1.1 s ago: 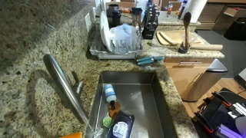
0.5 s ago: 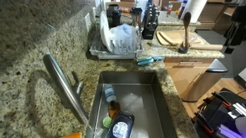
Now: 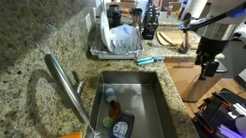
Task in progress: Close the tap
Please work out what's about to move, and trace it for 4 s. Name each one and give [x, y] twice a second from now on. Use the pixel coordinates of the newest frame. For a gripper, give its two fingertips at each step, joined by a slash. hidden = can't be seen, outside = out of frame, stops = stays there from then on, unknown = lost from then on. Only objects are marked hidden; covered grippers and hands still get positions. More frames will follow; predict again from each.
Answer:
black robot gripper: [201, 80]/[200, 77] [179, 86]/[178, 84] [150, 86]/[149, 84] [138, 82]/[137, 80] [123, 80]/[121, 78] [105, 82]/[104, 80] [93, 79]/[92, 77] [80, 80]/[79, 78] [78, 79]/[77, 76]

